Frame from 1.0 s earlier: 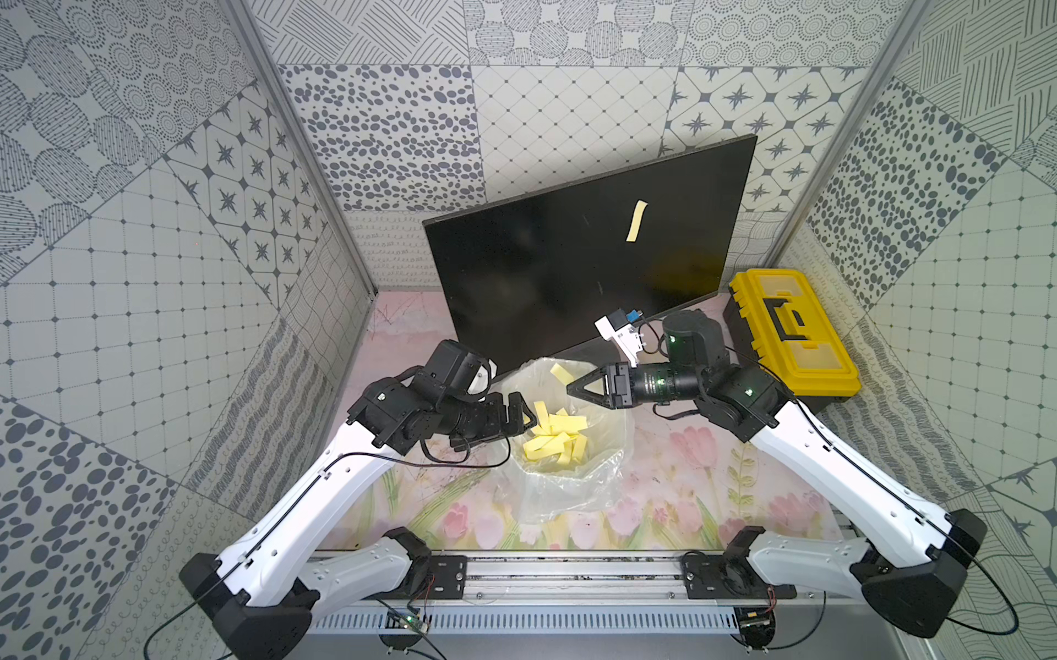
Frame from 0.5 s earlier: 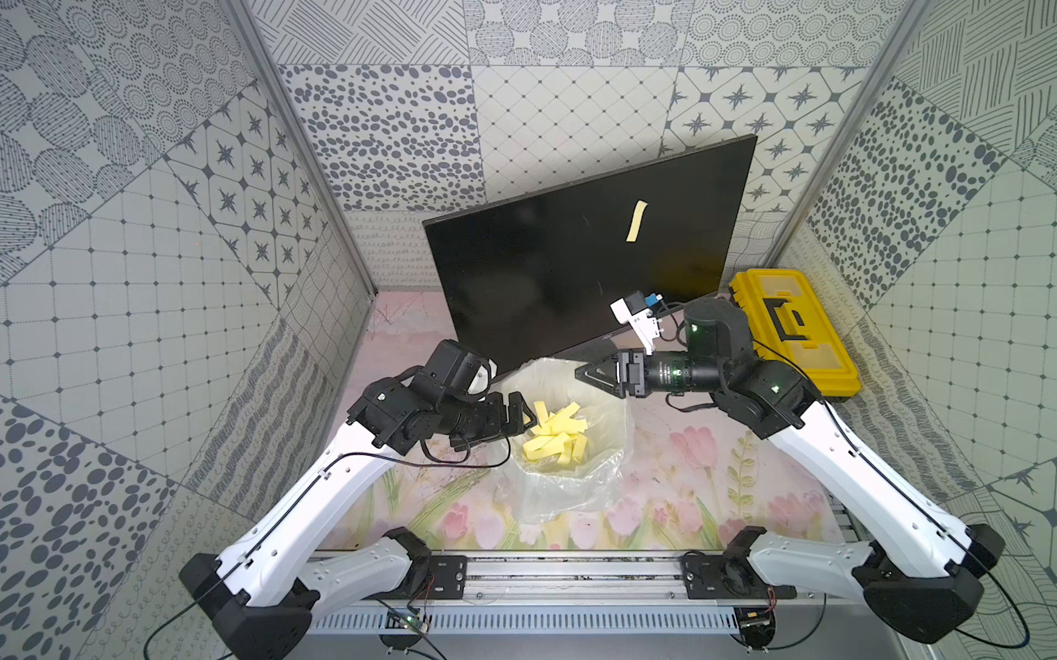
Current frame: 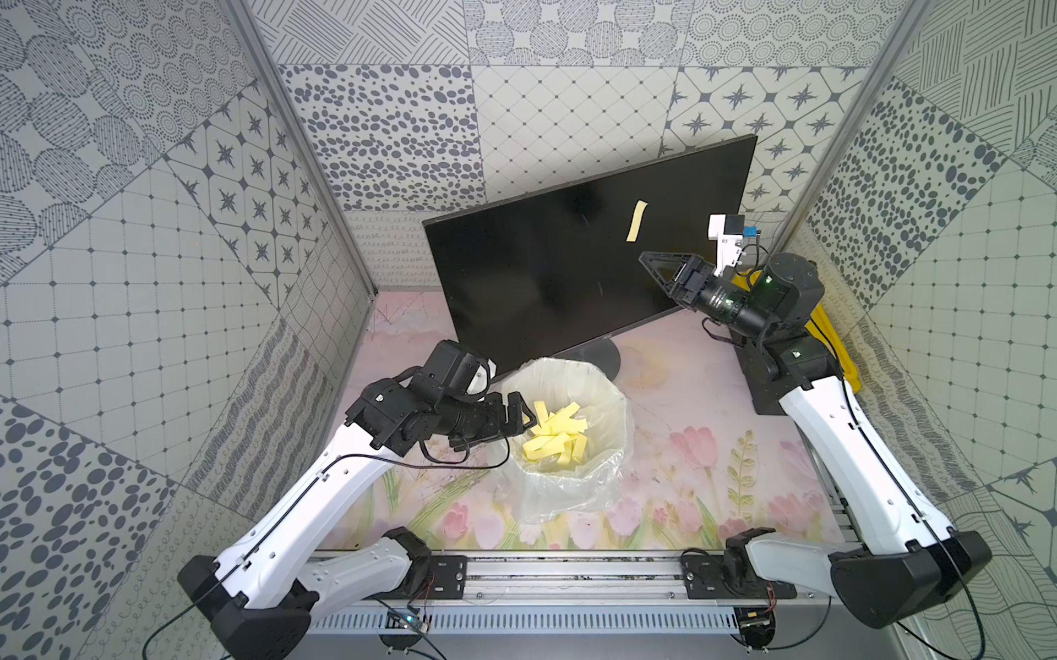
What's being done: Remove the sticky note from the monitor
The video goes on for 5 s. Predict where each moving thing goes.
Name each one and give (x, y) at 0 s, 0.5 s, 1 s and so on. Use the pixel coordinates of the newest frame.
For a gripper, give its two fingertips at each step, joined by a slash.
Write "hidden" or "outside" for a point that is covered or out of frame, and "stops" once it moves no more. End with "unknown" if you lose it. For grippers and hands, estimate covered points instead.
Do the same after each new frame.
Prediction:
yellow sticky note: (636, 221) (636, 221) (636, 221) (636, 221) (636, 221) (636, 221) (638, 217) (641, 216) (649, 216) (626, 248) (582, 321)
right gripper: (639, 254)/(639, 259) (641, 233)/(637, 241) (637, 231)/(634, 243) (638, 226)/(634, 240) (639, 220)/(634, 237) (636, 217)/(633, 233) (633, 222)/(631, 227) (634, 228)/(633, 232) (642, 231)/(641, 235) (622, 265)/(620, 270) (584, 338)/(584, 343)

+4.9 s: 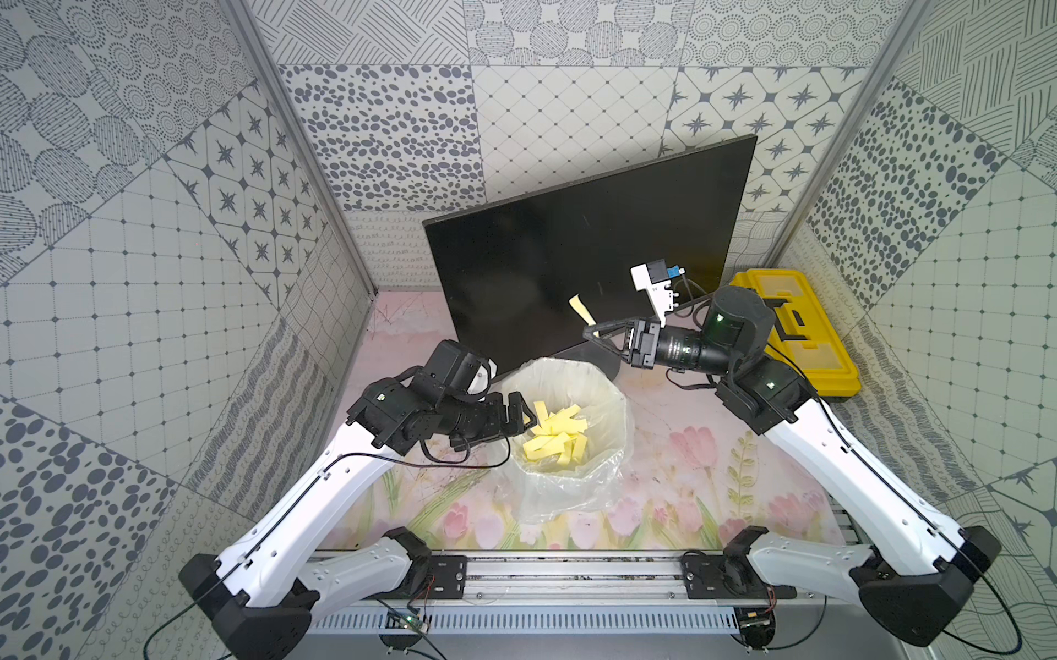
yellow sticky note: (583, 312) (576, 357) (572, 389) (574, 402) stops
left gripper: (537, 424)/(532, 414) (536, 425)/(531, 415) (535, 425)/(530, 415) (535, 424)/(530, 414) (525, 407)/(521, 397) (485, 360)/(481, 351) (453, 302)/(446, 295) (417, 267)/(405, 262) (410, 284)/(397, 282) (438, 335)/(427, 333) (462, 370)/(455, 366)
right gripper: (585, 330)/(585, 335) (581, 372)/(581, 376) (574, 398)/(575, 402) (565, 399)/(567, 404) (568, 377)/(568, 384) (606, 318)/(606, 325) (692, 261)/(689, 269) (775, 245)/(763, 260) (778, 279)/(762, 299) (719, 344)/(710, 364) (682, 377)/(677, 396)

